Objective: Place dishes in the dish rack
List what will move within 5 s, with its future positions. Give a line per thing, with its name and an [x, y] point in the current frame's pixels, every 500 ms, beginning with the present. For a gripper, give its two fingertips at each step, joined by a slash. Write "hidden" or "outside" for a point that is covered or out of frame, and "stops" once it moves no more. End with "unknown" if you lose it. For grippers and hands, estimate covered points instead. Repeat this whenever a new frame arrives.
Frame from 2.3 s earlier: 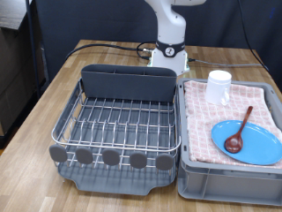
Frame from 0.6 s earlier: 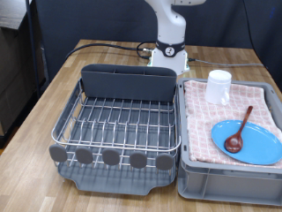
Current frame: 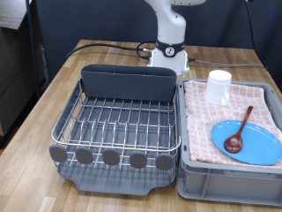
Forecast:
gripper: [251, 1]/outside [248, 26]/outside [242, 47]/[278, 55] [237, 67]/[270, 73] [233, 81]/[265, 88] [238, 97]/[271, 103] [238, 108]/[271, 116] [237, 110]/[270, 118] [232, 116]/[263, 125] [229, 122]/[260, 131] [229, 126]/[258, 134]

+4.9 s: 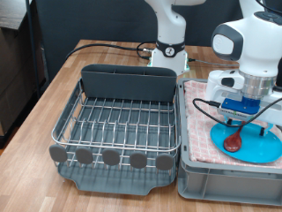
brown wooden spoon: [238, 132] [240, 132] [242, 127] [246, 114] [245, 99] [227, 83] [210, 71] [200, 61] [185, 52] [172, 45] [167, 47]
gripper: [229, 126]/[259, 134] [235, 129]/[249, 133] [241, 129]/[244, 130] [244, 116]/[248, 117] [245, 94]/[249, 95] [229, 86]/[232, 88] [210, 68]/[212, 70] [202, 64]/[203, 66] [185, 56]/[186, 57] [171, 47]/[171, 49] [165, 50]/[166, 51]

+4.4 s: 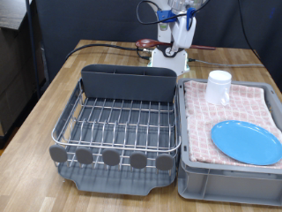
brown wooden spoon: [173, 45] [168, 47] [164, 49] [164, 52] [157, 57] [149, 62] [137, 77] stops
gripper: [173, 48]/[173, 49] [166, 49]/[166, 50] [164, 50]/[164, 52] [164, 53]/[165, 55] [157, 60]/[157, 61] [148, 66]/[147, 68] [144, 68]/[143, 72] [145, 65]/[143, 77] [150, 63]/[148, 76] [157, 53]/[156, 66] [168, 43]/[173, 55]

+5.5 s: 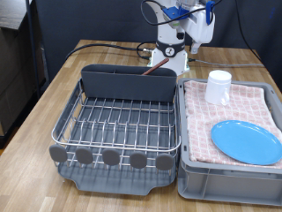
gripper: [180, 39]/[191, 52] [194, 39]/[213, 49] [215, 45]/[239, 57] [232, 61]/[260, 72] [225, 85]/[251, 94] [223, 90]/[250, 98] [219, 94]/[246, 100] [216, 103]/[241, 111] [215, 110]/[239, 118] [214, 113]/[239, 121] [213, 116]/[237, 124]

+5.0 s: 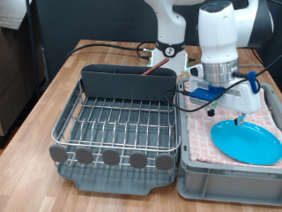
blue oval plate: [247, 143] [247, 143] [247, 143] [253, 145] [255, 144] [254, 144] [250, 140] [240, 129] [233, 106] [225, 93] [194, 75]
gripper: [213, 116]/[237, 124] [211, 121]/[237, 128] [213, 123]/[239, 129] [221, 126]/[230, 128] [225, 127]/[226, 127] [223, 126]/[224, 127] [220, 119]/[221, 119] [213, 104]/[214, 105] [209, 77]/[209, 77] [205, 67]/[206, 67] [179, 41]/[180, 42]

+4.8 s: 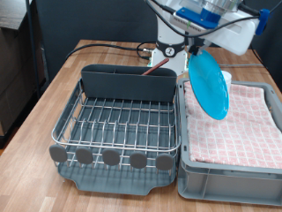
blue oval plate: [209, 84] [171, 61] [163, 60] [119, 50] [89, 42] [84, 42] [84, 45] [80, 48] [74, 57] [70, 68] [74, 78]
gripper: [192, 54]/[193, 55] [158, 26]/[159, 27] [149, 25]/[149, 26] [105, 17]/[106, 17] [73, 5]/[73, 6] [70, 6]/[71, 7] [73, 9]/[73, 10] [68, 12]/[69, 13] [62, 23]/[62, 23] [60, 35]/[61, 35] [64, 45]/[65, 46]

